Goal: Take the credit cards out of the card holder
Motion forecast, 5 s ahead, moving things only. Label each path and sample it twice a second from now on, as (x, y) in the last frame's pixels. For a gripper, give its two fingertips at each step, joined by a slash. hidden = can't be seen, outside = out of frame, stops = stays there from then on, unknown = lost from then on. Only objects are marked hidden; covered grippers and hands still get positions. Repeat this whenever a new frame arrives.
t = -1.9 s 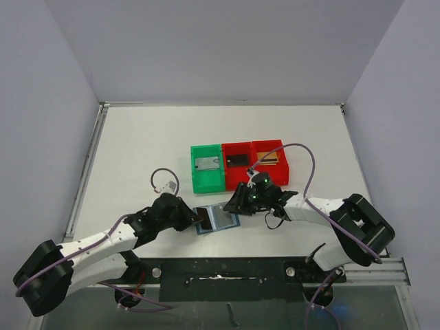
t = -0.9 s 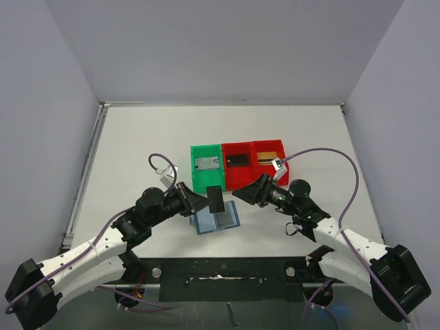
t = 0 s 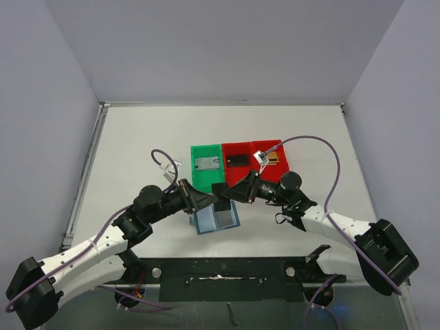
black credit card: (221, 197) (222, 196) (223, 195) (226, 195) (239, 182) (255, 166) (271, 152) (249, 155) hidden hidden hidden
robot's left gripper: (217, 198)/(217, 198) (218, 197)/(218, 197) (218, 196)/(218, 196) (210, 193)/(218, 192) (175, 180)/(189, 176) (143, 182)/(166, 176) (123, 180)/(142, 170) (124, 179)/(143, 169) stops
robot's right gripper: (221, 194)/(221, 194) (223, 195)/(223, 195) (224, 195)/(224, 195) (225, 196)/(225, 196) (238, 181)/(238, 181) (254, 164)/(254, 164) (282, 151)/(282, 151) (241, 159)/(241, 159) (240, 159)/(240, 159) stops

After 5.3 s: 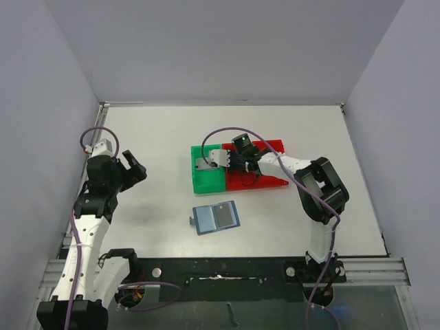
robot's left gripper: (126, 178)/(144, 168) (126, 178)/(145, 168) (128, 178)/(146, 168) (129, 177)/(147, 168) (130, 177)/(148, 168) (129, 178)/(148, 169) (129, 178)/(147, 169) (134, 179)/(152, 170) (176, 193)/(193, 188) (197, 206)/(210, 202) (196, 221)/(209, 217)
robot's right gripper: (237, 161)/(237, 159) (238, 164)/(239, 156) (238, 163)/(240, 152) (237, 164)/(240, 152) (240, 151)/(251, 137) (249, 156)/(272, 146) (245, 173)/(265, 171) (235, 189)/(251, 190) (235, 197)/(250, 200) (230, 209)/(241, 213) (225, 207)/(232, 209)

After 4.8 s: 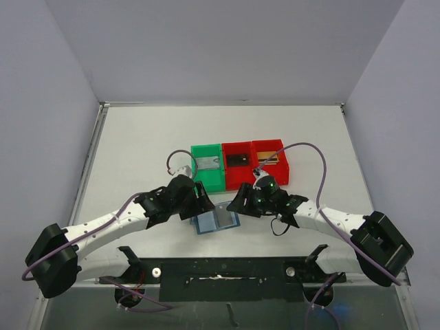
robot's left gripper: (201, 212)/(214, 207) (195, 220)/(205, 217) (196, 221)/(201, 220) (196, 222)/(199, 221) (196, 222)/(199, 221) (198, 221)/(201, 220) stops
robot's right gripper: (228, 208)/(237, 211) (223, 207)/(229, 209) (223, 212)/(228, 213) (224, 208)/(230, 210) (223, 210)/(228, 211) (220, 210)/(223, 211) (226, 209)/(232, 211) (225, 210)/(232, 211) (219, 211)/(226, 213) (225, 210)/(234, 212) (227, 212)/(231, 212)

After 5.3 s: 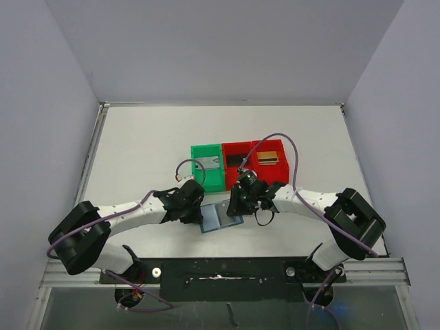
black credit card: (226, 214) (225, 212) (218, 212) (212, 216) stops
robot's left gripper: (200, 220)/(202, 220) (200, 220)/(202, 219) (194, 215)/(199, 214) (186, 207)/(194, 203) (199, 206)/(206, 203) (202, 212)/(210, 209) (203, 217)/(210, 215) (203, 220)/(205, 220) stops
robot's right gripper: (228, 213)/(232, 214) (222, 214)/(227, 214) (209, 211)/(217, 212) (208, 209)/(215, 209) (220, 209)/(226, 211) (217, 211)/(222, 213) (216, 213)/(219, 214) stops

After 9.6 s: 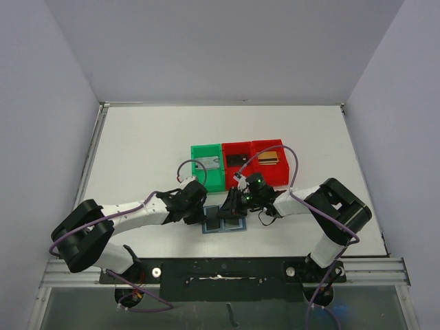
black credit card: (213, 218) (214, 218) (214, 218) (214, 218) (219, 218) (223, 217) (220, 218) (219, 219) (217, 219) (221, 215) (237, 201)
robot's left gripper: (206, 220)/(206, 220) (206, 220)/(206, 220) (206, 220)/(206, 220) (206, 220)/(206, 220) (206, 220)/(206, 220) (203, 221)/(203, 221) (208, 213)/(214, 212) (209, 219)/(210, 218) (205, 220)/(205, 220) (205, 220)/(205, 220) (199, 217)/(202, 216)
robot's right gripper: (216, 216)/(217, 217) (216, 216)/(217, 217) (218, 216)/(219, 216) (218, 216)/(219, 216) (222, 216)/(222, 216) (226, 215)/(226, 215) (224, 218)/(224, 218) (220, 217)/(220, 217) (217, 216)/(219, 217) (218, 216)/(218, 216) (229, 209)/(229, 209)

